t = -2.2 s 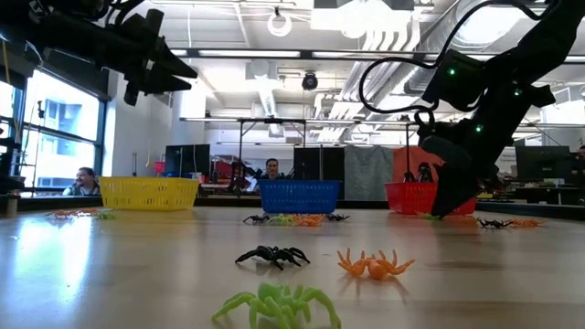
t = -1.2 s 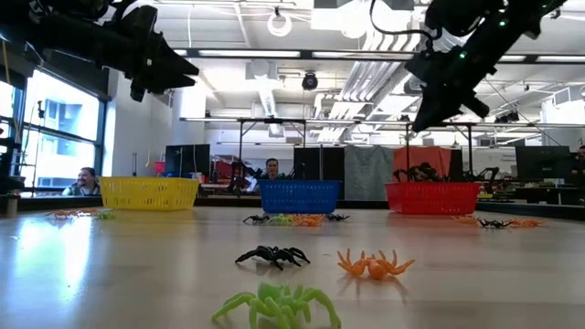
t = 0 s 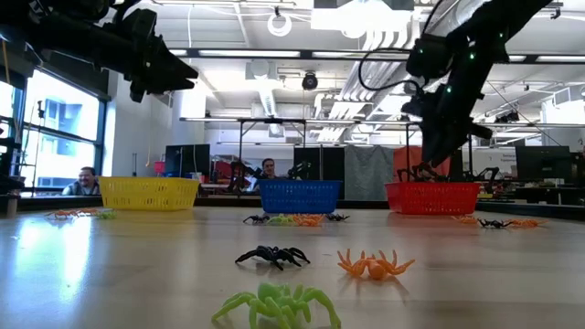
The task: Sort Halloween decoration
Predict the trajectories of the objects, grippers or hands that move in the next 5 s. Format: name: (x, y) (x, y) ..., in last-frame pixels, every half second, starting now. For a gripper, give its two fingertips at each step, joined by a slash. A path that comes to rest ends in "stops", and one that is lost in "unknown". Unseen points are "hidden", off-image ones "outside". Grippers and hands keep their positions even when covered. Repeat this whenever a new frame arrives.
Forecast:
orange toy spider: (465, 220) (465, 220) (465, 220) (465, 220) (468, 221) (470, 218) (429, 185) (353, 128) (318, 145) (304, 167) hidden
robot's right gripper: (422, 164)/(430, 166) (435, 143)/(443, 147) (457, 176)/(467, 180) (462, 203)/(482, 208) (466, 232)/(486, 233) (481, 233)/(482, 233) (441, 201)/(441, 201) (340, 117)/(340, 117) (315, 169)/(315, 169) (303, 170)/(304, 171) (302, 152)/(309, 158)

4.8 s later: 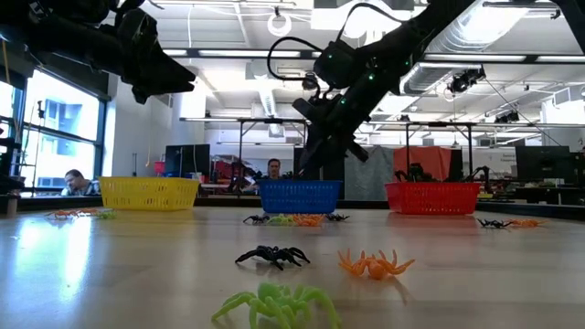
green toy spider: (104, 216) (104, 216) (104, 216) (104, 216) (104, 216) (104, 216) (104, 216) hidden hidden (253, 56) hidden
robot's left gripper: (195, 87)/(196, 79) (191, 95)/(190, 88) (140, 144)/(141, 133) (112, 175)/(114, 171) (112, 173)/(110, 172) (105, 197)/(95, 200) (109, 214)/(99, 221) (102, 220)/(102, 220) (168, 172)/(168, 172) outside outside
robot's right gripper: (300, 168)/(306, 172) (330, 120)/(336, 126) (384, 111)/(390, 115) (413, 115)/(419, 118) (426, 113)/(433, 117) (430, 114)/(436, 117) (430, 114)/(435, 117) (429, 115)/(435, 117) (425, 114)/(431, 116) (391, 89)/(397, 90) (363, 35)/(370, 31)

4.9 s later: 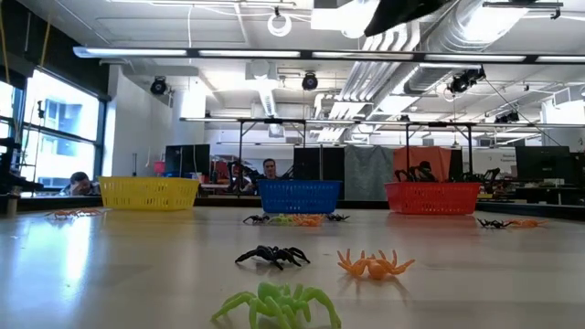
robot's right gripper: (366, 35)/(372, 33) (365, 19)/(372, 13) outside/(305, 3) outside outside outside outside outside outside outside outside

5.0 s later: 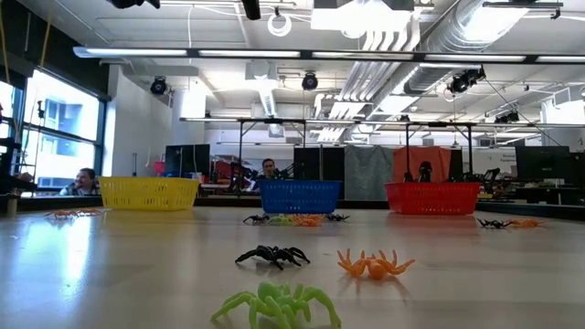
robot's left gripper: outside outside outside outside (262, 23)/(260, 12) (209, 56)/(209, 49) (201, 63)/(200, 57) (191, 76)/(192, 73) (151, 98)/(151, 95) (83, 160)/(83, 159) (66, 187)/(65, 187)
robot's right gripper: outside outside outside outside (418, 98)/(418, 98) (425, 159)/(425, 159) (421, 161)/(428, 162) (421, 160)/(432, 163) (455, 161)/(465, 166) (480, 161)/(490, 166) (477, 161)/(487, 165)

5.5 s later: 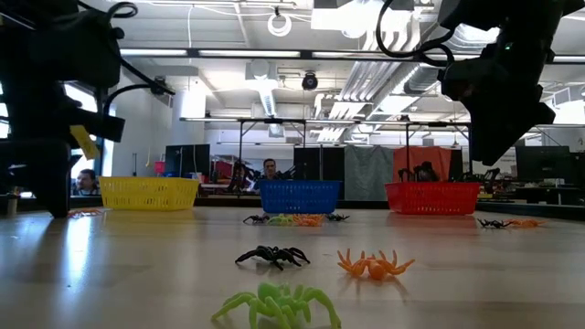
orange toy spider: (63, 215) (71, 215) (82, 215) (82, 215) (82, 215) (79, 215) (73, 216) (98, 195) (169, 144) (240, 93) hidden
robot's left gripper: (63, 213)/(61, 218) (63, 216)/(62, 217) (109, 182)/(109, 182) (102, 179)/(101, 179) (91, 201)/(85, 205) (80, 216)/(75, 223) (74, 223)/(74, 223) (97, 200)/(97, 200) (164, 146)/(164, 146) (264, 68)/(264, 68) (284, 80)/(284, 80)
robot's right gripper: (477, 161)/(487, 165) (476, 161)/(486, 165) (472, 161)/(481, 164) (473, 161)/(481, 164) (472, 161)/(481, 164) (469, 159)/(477, 163) (467, 159)/(476, 163) stops

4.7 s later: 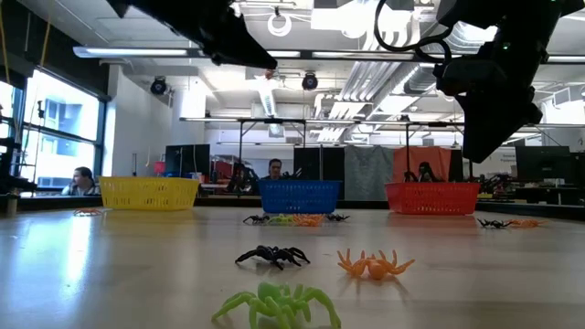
orange toy spider: (269, 72) hidden hidden (290, 172) (287, 175) hidden hidden hidden hidden hidden hidden
robot's left gripper: (276, 66)/(276, 66) (290, 98)/(290, 98) (295, 153)/(295, 153) (293, 165)/(293, 165) (290, 166)/(293, 166) (281, 157)/(285, 157) (218, 89)/(219, 86) (112, 128)/(113, 127) (88, 170)/(90, 170) (90, 186)/(93, 187) (84, 206)/(88, 208)

